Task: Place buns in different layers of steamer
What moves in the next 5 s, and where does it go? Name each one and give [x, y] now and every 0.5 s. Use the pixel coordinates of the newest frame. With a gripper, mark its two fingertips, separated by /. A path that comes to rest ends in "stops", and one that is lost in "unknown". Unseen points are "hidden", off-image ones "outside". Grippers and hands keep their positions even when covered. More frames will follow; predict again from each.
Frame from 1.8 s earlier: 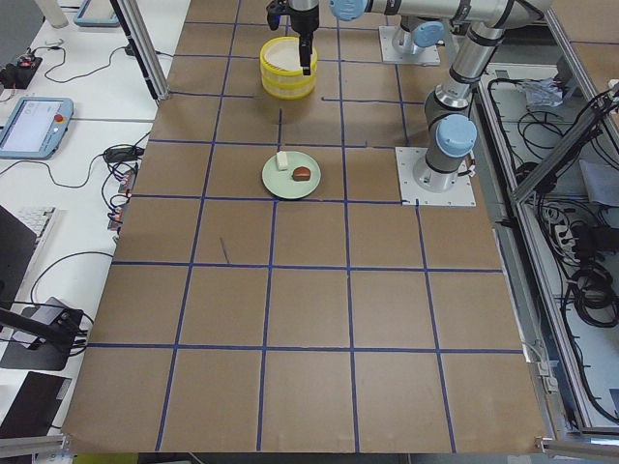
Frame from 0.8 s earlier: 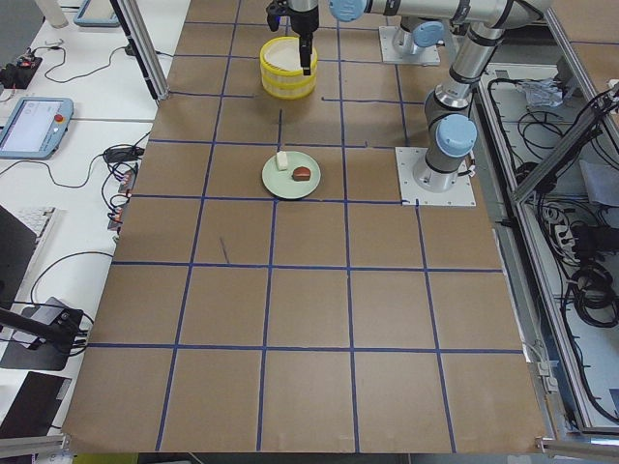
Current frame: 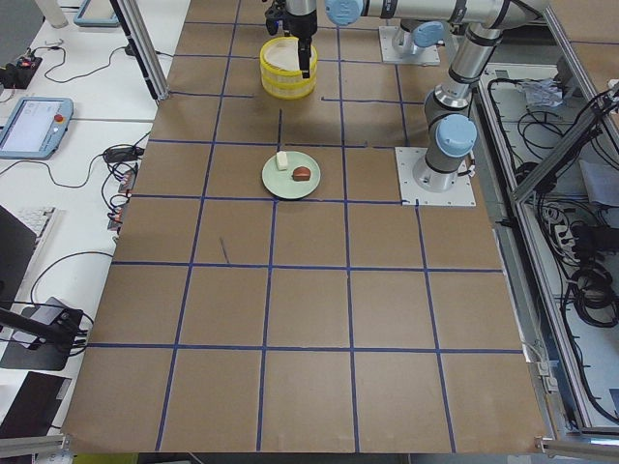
yellow steamer layer with white liner: [288, 61] [288, 61] [288, 61] [289, 43] [290, 22] [291, 3] [299, 2] stops
robot's left gripper: [307, 79]/[308, 60] [307, 80]/[308, 61] [307, 80]/[309, 61] [308, 80]/[309, 61] [305, 89]/[307, 71] [290, 143]/[295, 124] [273, 166]/[278, 145] [278, 166]/[284, 145] [279, 170]/[285, 148] [282, 170]/[287, 149] [285, 167]/[287, 156]
robot's right gripper: [289, 38]/[290, 25] [291, 48]/[292, 37] [293, 48]/[293, 44] [292, 44]/[292, 43] [286, 23]/[286, 21] outside outside outside outside stops

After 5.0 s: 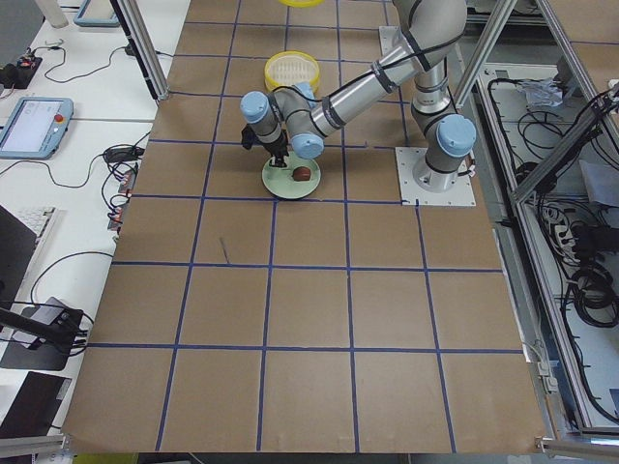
yellow steamer layer with white liner: [301, 1] [301, 1] [301, 1] [301, 1] hidden hidden hidden hidden [300, 15] [297, 36] [295, 54]
white bun: [283, 160] [281, 134] [278, 107] [277, 88] hidden hidden [303, 65] hidden hidden hidden hidden
robot's left gripper: [285, 166]/[287, 156] [282, 163]/[283, 160] [277, 134]/[278, 132] [283, 74]/[283, 72] [293, 58]/[292, 56] [294, 67]/[291, 53] [289, 70]/[285, 50] [280, 110]/[276, 91] [283, 157]/[283, 135] [291, 172]/[293, 151] [297, 175]/[298, 155]
robot's right gripper: outside outside outside outside outside outside outside outside outside [296, 27]/[296, 26] [297, 39]/[297, 38]

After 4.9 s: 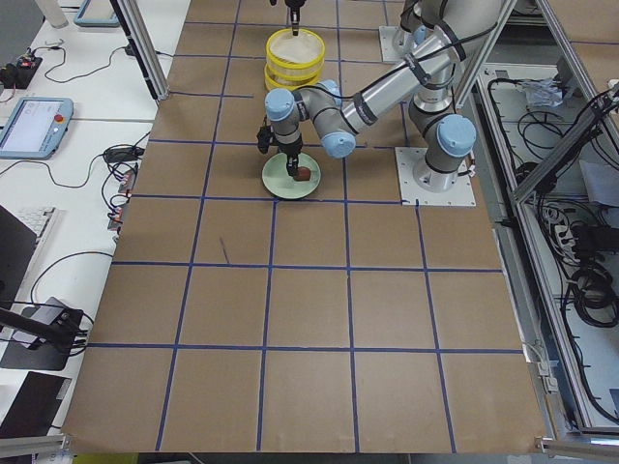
robot's right gripper: [297, 38]/[297, 36] [297, 42]/[297, 41] [296, 44]/[296, 43] [297, 45]/[297, 44] [295, 44]/[295, 43] [295, 45]/[295, 44] [295, 45]/[295, 44] [295, 46]/[295, 44] [295, 46]/[295, 44] [289, 43]/[289, 36] [289, 18]/[290, 4]

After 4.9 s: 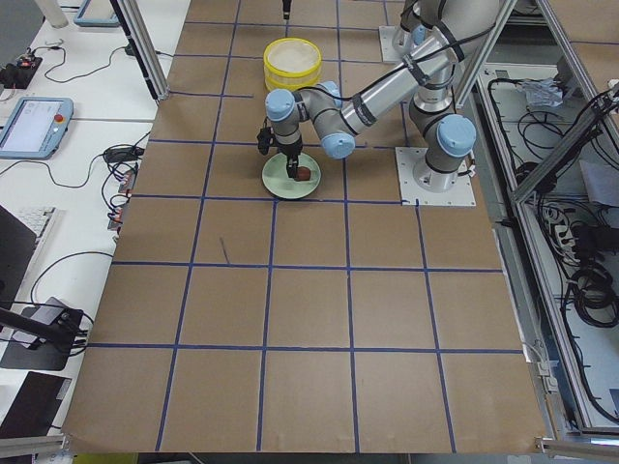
brown bun: [302, 174] [302, 174] [298, 162] [286, 130] [275, 97] [276, 66] [282, 45] [282, 51] [282, 56] stops
robot's left gripper: [296, 177]/[298, 156] [302, 179]/[303, 160] [303, 178]/[303, 167] [292, 168]/[292, 166] [272, 111]/[272, 109] [277, 62]/[276, 60] [287, 51]/[286, 48] [287, 61]/[284, 50] [287, 62]/[283, 44] [287, 57]/[283, 37] [293, 74]/[291, 54]
robot's right gripper: [288, 25]/[288, 10] outside outside stops

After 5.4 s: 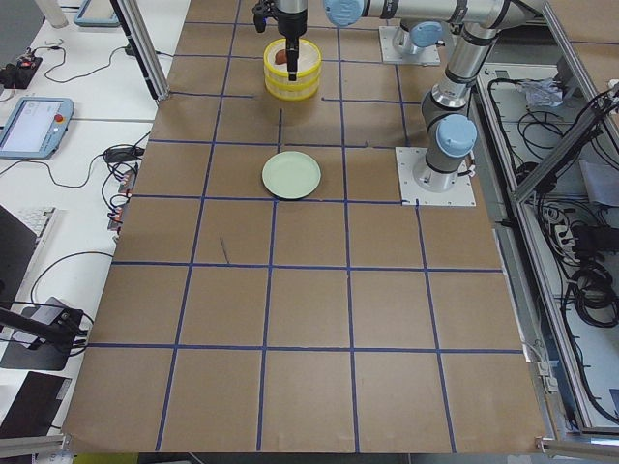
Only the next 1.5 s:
robot's left gripper: [293, 81]/[293, 63] [297, 77]/[297, 58] [303, 73]/[303, 52] [302, 71]/[303, 51]

